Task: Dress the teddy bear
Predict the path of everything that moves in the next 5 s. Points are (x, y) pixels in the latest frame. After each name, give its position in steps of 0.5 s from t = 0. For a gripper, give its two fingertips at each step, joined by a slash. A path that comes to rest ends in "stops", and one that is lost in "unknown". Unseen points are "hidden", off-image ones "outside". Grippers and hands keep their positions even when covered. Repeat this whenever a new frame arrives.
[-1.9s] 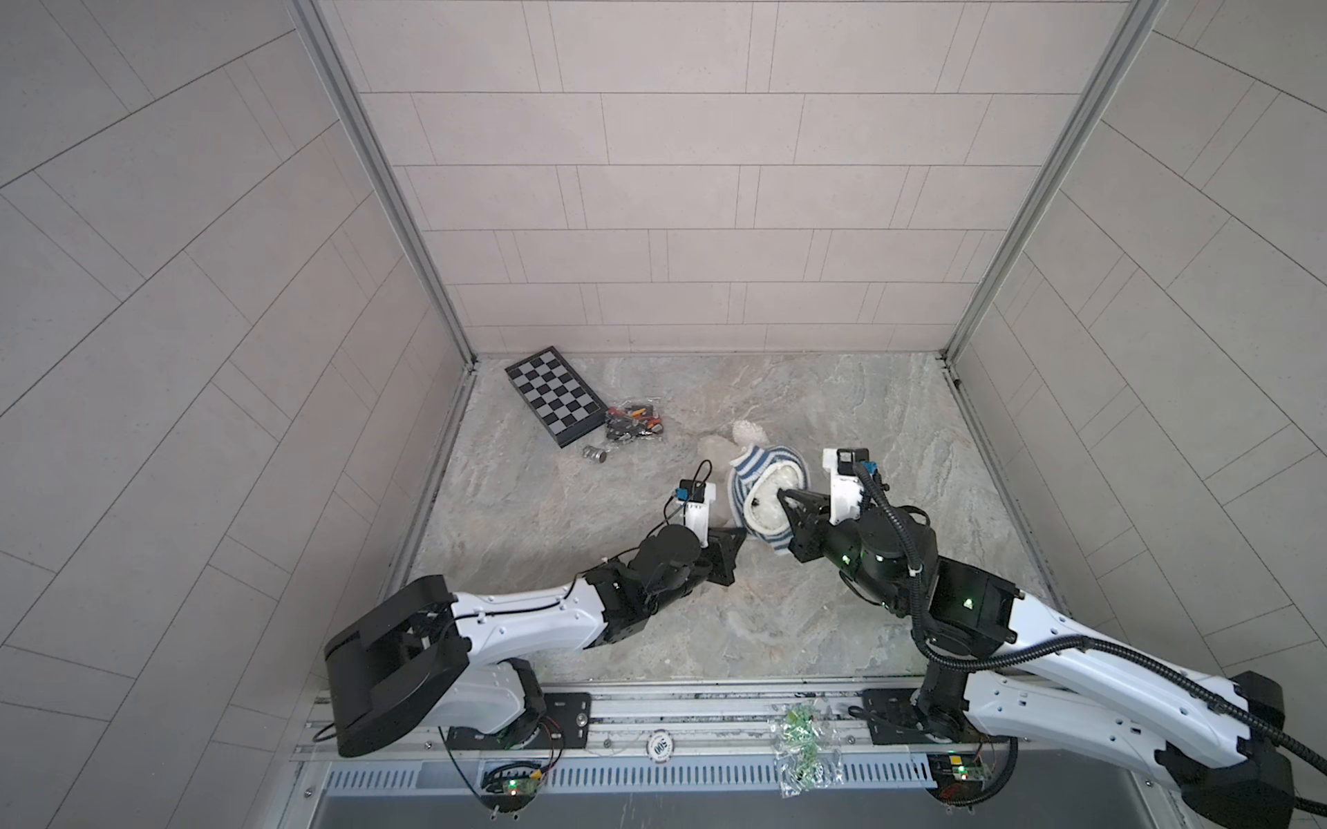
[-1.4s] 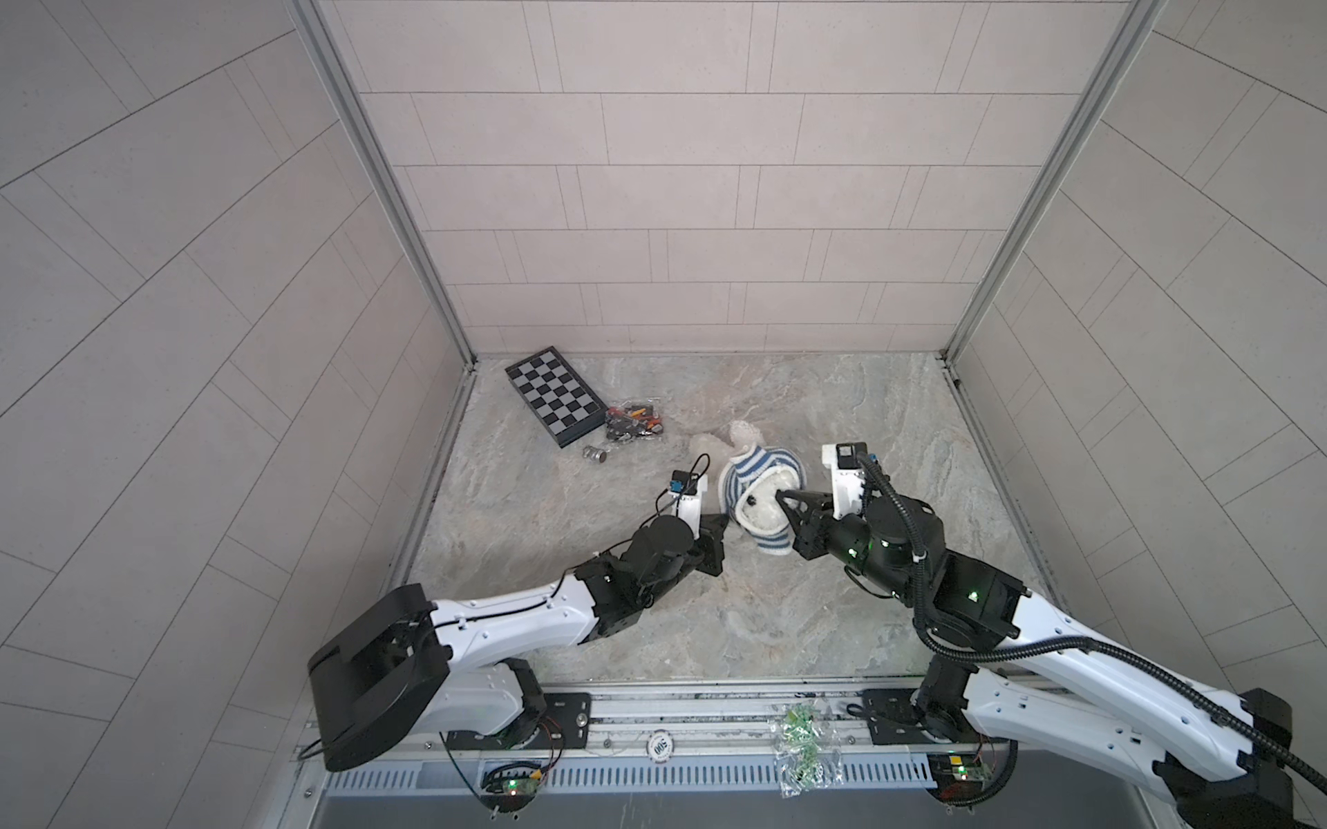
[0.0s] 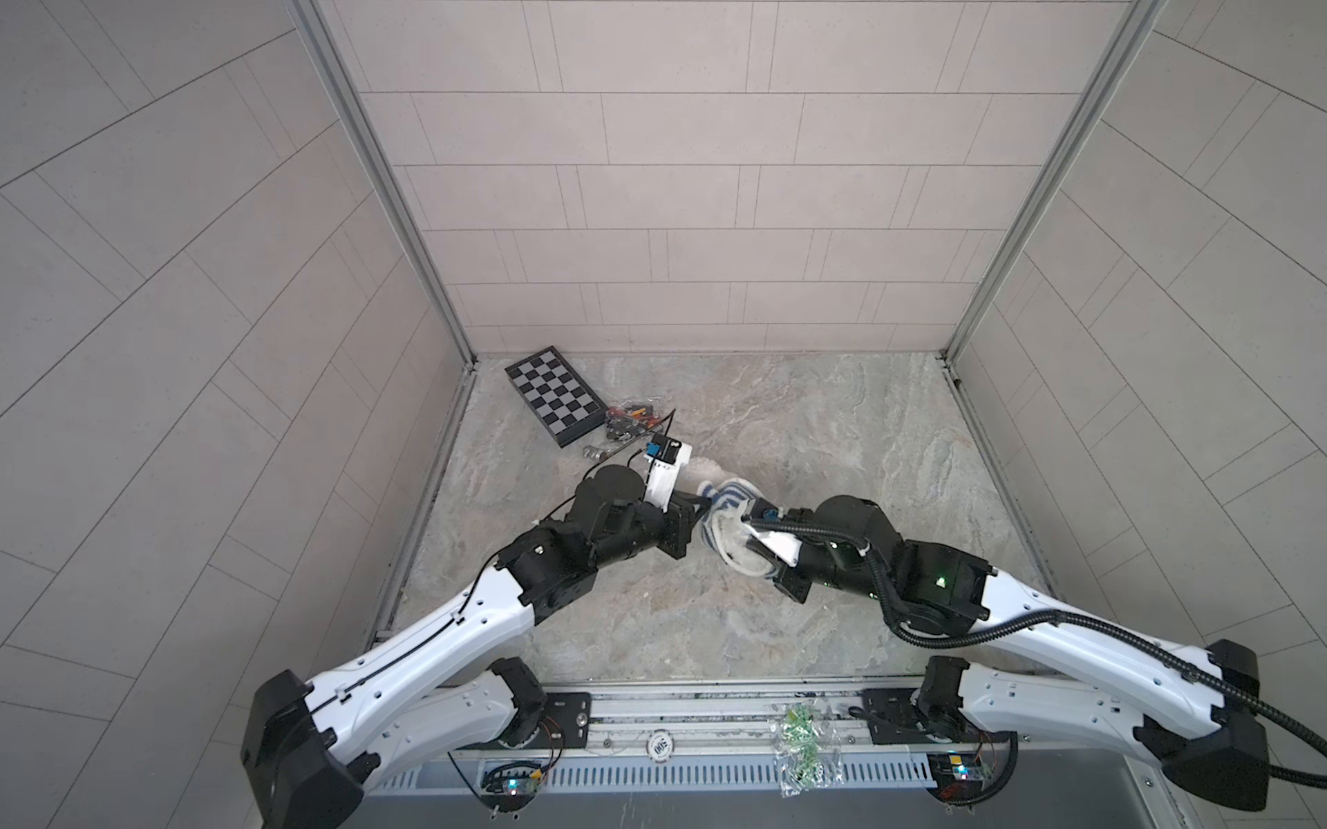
white teddy bear: (719, 510) (721, 520) (721, 524) (716, 528) (713, 517) (720, 511) (727, 509) (736, 495) (745, 475) stops
blue and white striped sweater: (734, 522) (736, 534) (735, 534) (731, 538) (728, 524) (731, 521) (738, 519) (746, 504) (755, 484) stops
left gripper: (707, 497)/(707, 504) (710, 504)/(710, 511) (716, 501)/(716, 507) (704, 504)/(708, 514) (685, 503)/(703, 515) (696, 523)/(701, 531) (701, 525)/(702, 532) (698, 526)/(712, 536) (712, 535)/(735, 546) (736, 532)/(756, 540) (746, 531)/(760, 538)
right gripper: (744, 518)/(746, 541) (739, 539)/(743, 558) (735, 546)/(739, 565) (735, 552)/(738, 571) (748, 520)/(745, 539) (743, 520)/(739, 528) (747, 521)/(743, 528) (759, 505)/(756, 511) (764, 481)/(762, 487) stops

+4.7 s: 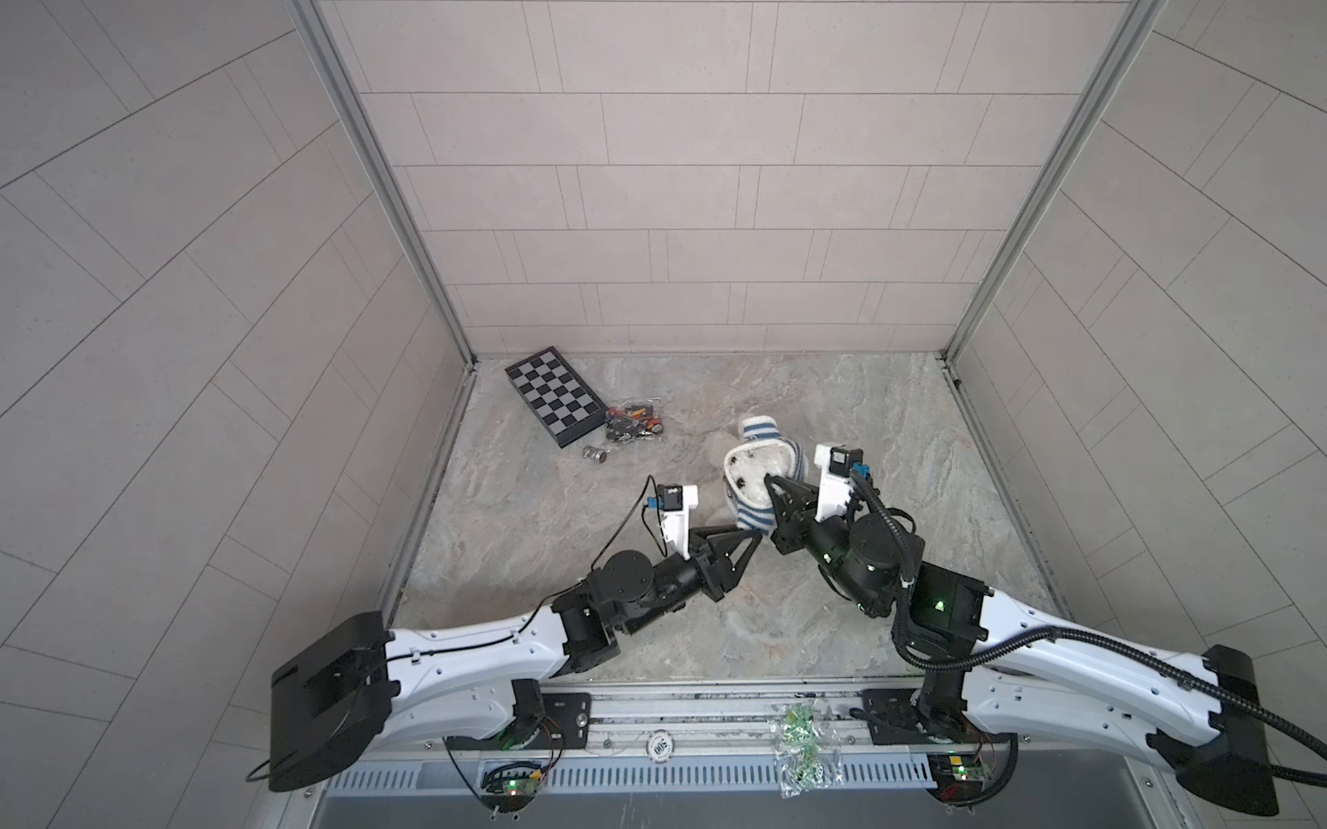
white teddy bear: (751, 468) (751, 469) (751, 470) (749, 477) (746, 487) (742, 492) (738, 491) (726, 504) (719, 516) (717, 522) (716, 528)
blue and white striped sweater: (763, 477) (763, 480) (763, 483) (760, 484) (754, 490) (749, 495) (746, 494) (736, 501) (729, 509) stops
left gripper: (744, 526)/(763, 533) (747, 535)/(758, 541) (751, 543)/(753, 549) (735, 535)/(735, 542) (727, 536)/(727, 542) (720, 546)/(732, 554) (698, 536)/(724, 548) (678, 504)/(707, 517) (673, 490)/(696, 501) (675, 491)/(689, 500) (677, 493)/(681, 500)
right gripper: (767, 475)/(765, 481) (767, 479)/(765, 485) (767, 483)/(765, 489) (780, 487)/(778, 493) (778, 490)/(776, 497) (768, 492)/(766, 498) (767, 491)/(764, 497) (756, 507)/(754, 519) (748, 525)/(748, 539) (746, 536)/(747, 550) (745, 547)/(747, 561)

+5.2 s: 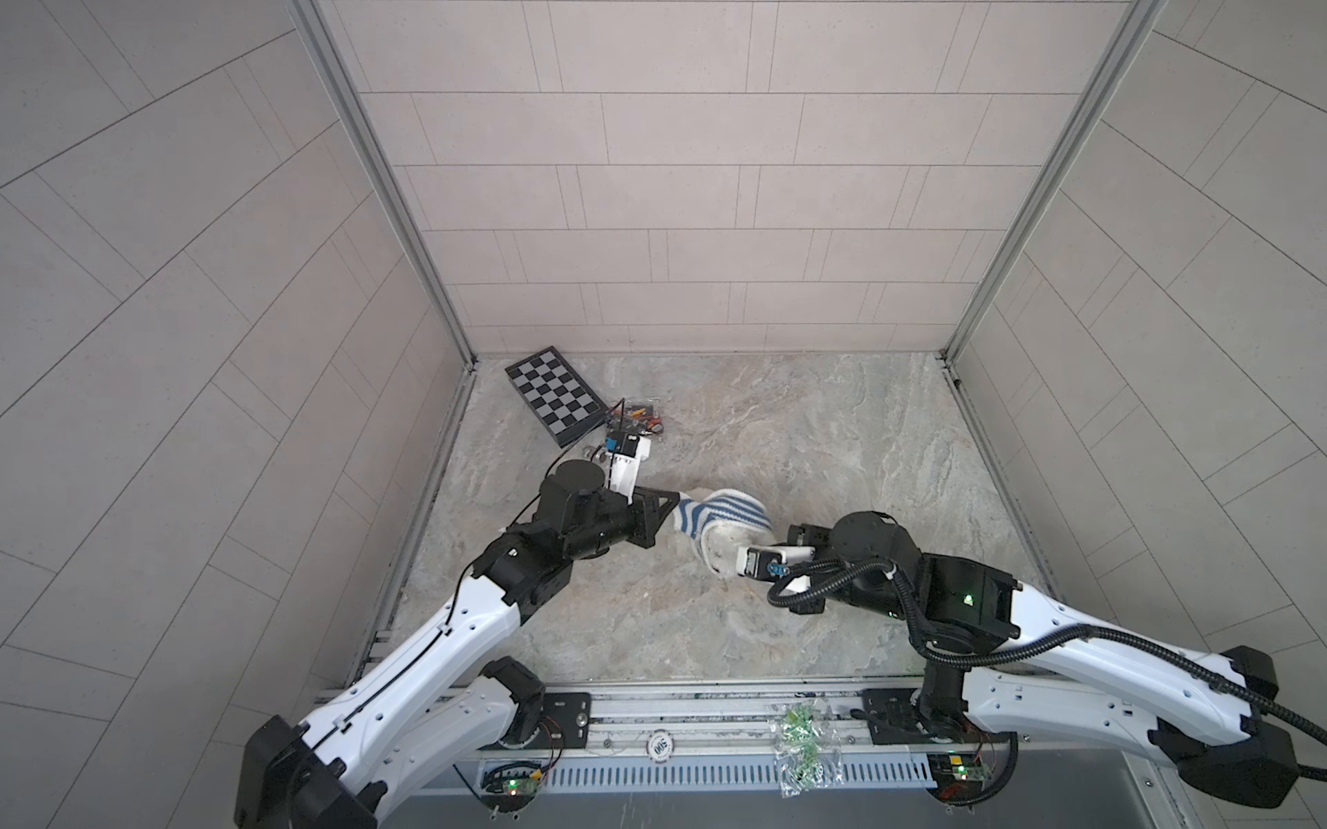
white teddy bear: (715, 531) (713, 538) (710, 534) (707, 531) (705, 522) (709, 520) (719, 516) (728, 504) (740, 510) stops
left gripper: (678, 493)/(678, 499) (670, 503)/(673, 509) (654, 511)/(666, 518) (637, 518)/(659, 526) (669, 528)/(685, 535) (688, 528)/(690, 535) (676, 524)/(678, 531) (688, 520)/(690, 526) (703, 518)/(705, 524) (732, 560)/(736, 568) (730, 547)/(732, 555)
right gripper: (744, 551)/(746, 566) (747, 559)/(748, 573) (749, 535)/(747, 547) (751, 512)/(746, 520) (747, 512)/(741, 518) (749, 512)/(742, 520) (773, 506)/(769, 512) (771, 489)/(769, 495) (804, 497)/(802, 504) stops

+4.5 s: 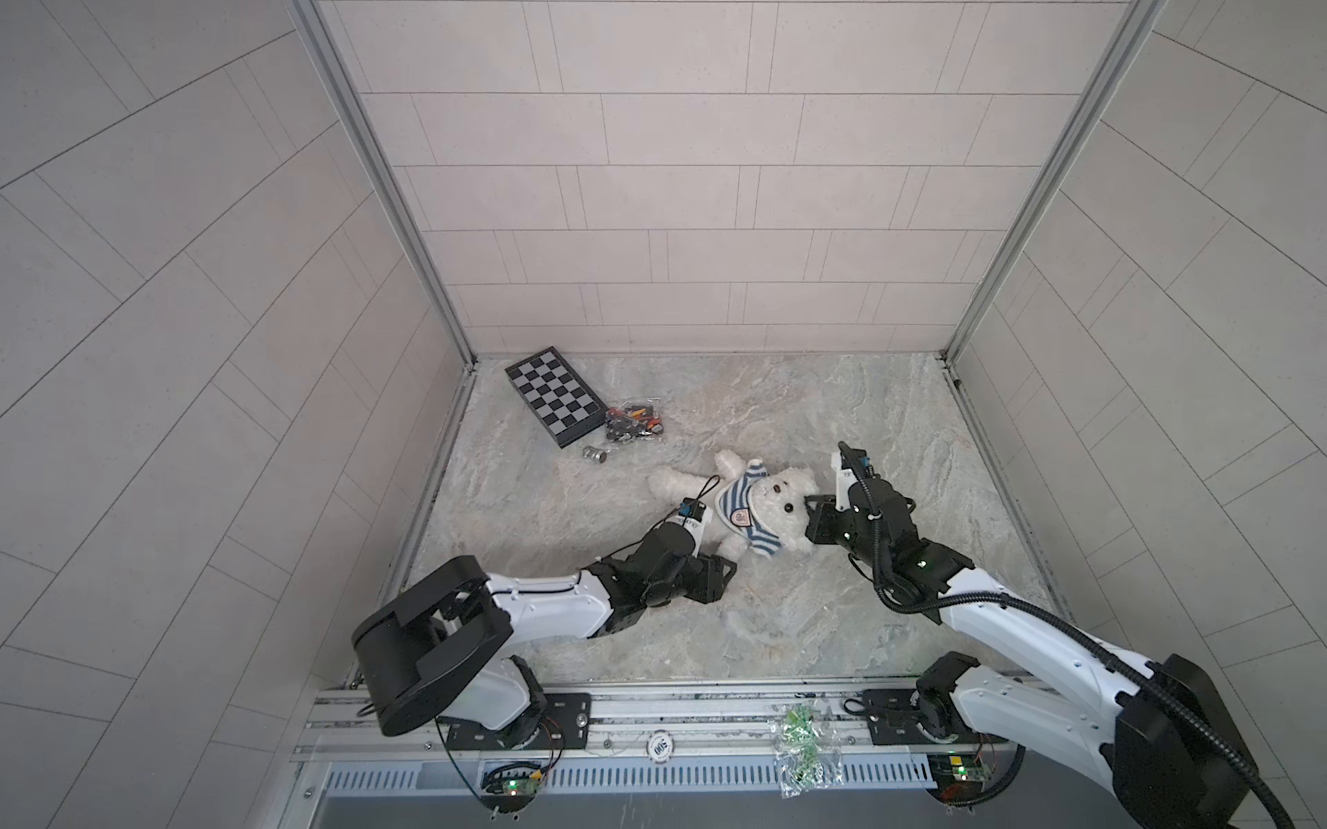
white teddy bear: (742, 508) (740, 508) (734, 522) (726, 520) (726, 523) (726, 527) (724, 531) (714, 538) (705, 548) stops
blue and white striped sweater: (746, 510) (744, 510) (744, 526) (730, 524) (731, 528) (733, 531) (732, 533) (727, 539) (719, 546) stops
left gripper: (732, 560)/(736, 568) (730, 547)/(732, 555) (730, 537)/(732, 543) (724, 539)/(728, 547) (724, 541)/(729, 550) (725, 544)/(729, 552) (719, 543)/(724, 549) (708, 547)/(711, 553) (709, 557)/(713, 563) stops
right gripper: (807, 495)/(804, 504) (802, 497)/(800, 504) (794, 508)/(790, 516) (782, 528)/(771, 535) (778, 522)/(770, 529) (774, 516)/(768, 524) (775, 514)/(771, 522) (775, 530)/(767, 538) (773, 545)/(765, 555) (757, 545)/(753, 560) (745, 545)/(742, 558)

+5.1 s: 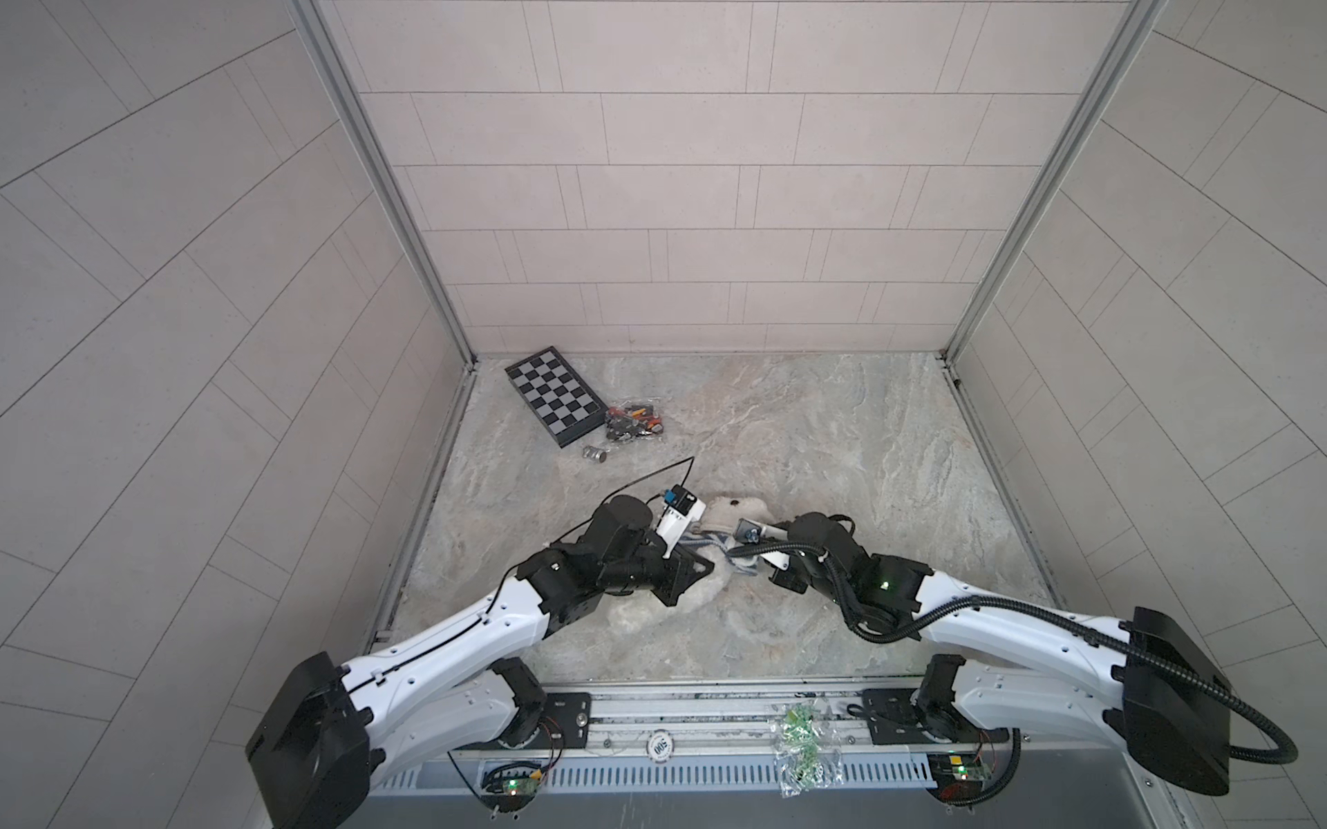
white teddy bear: (701, 549) (701, 549) (715, 528) (705, 535) (676, 522) (683, 542) (680, 562) (676, 568) (674, 568) (688, 555) (702, 543)
blue and white striped sweater: (715, 547) (713, 547) (715, 535) (711, 541) (686, 520) (698, 539) (697, 558) (690, 562) (688, 562) (699, 554) (709, 545)
left gripper: (709, 560)/(713, 566) (709, 560)/(713, 566) (682, 531)/(684, 537) (674, 528)/(676, 535) (676, 528)/(678, 535) (688, 552)/(691, 558) (684, 570)/(688, 576) (682, 574)/(686, 580) (684, 578)/(688, 584) (681, 560)/(685, 566) (678, 541)/(682, 547)
right gripper: (742, 545)/(740, 558) (736, 543)/(734, 555) (744, 551)/(742, 566) (728, 547)/(726, 564) (736, 558)/(736, 574) (743, 543)/(742, 567) (744, 539)/(740, 572) (728, 543)/(715, 572) (734, 533)/(713, 570) (730, 529)/(716, 557) (727, 525)/(719, 545)

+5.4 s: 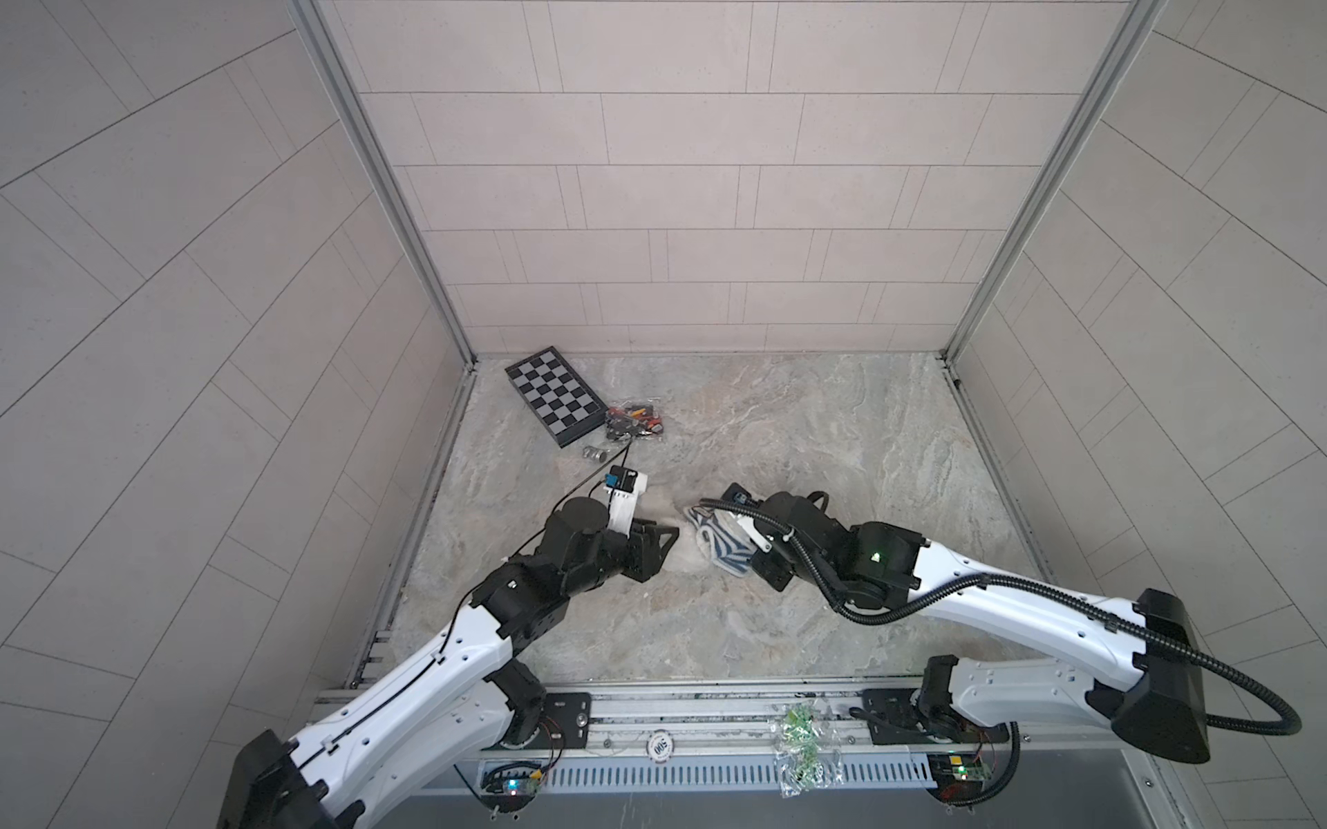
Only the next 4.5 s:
blue and white striped sweater: (717, 539) (721, 539) (724, 539) (728, 539) (707, 537) (701, 540) (703, 545) (693, 543) (684, 541) (676, 539)
left gripper: (676, 526)/(680, 533) (690, 533)/(695, 539) (705, 539)/(709, 545) (719, 545)/(724, 551) (690, 536)/(693, 542) (685, 535)/(691, 542) (692, 538)/(701, 544) (676, 531)/(683, 538) (661, 525)/(665, 531) (649, 520)/(651, 526)
right gripper: (724, 522)/(721, 535) (730, 522)/(728, 535) (736, 522)/(734, 535) (742, 522)/(740, 535) (759, 524)/(757, 544) (761, 528)/(759, 550) (755, 533)/(754, 553) stops

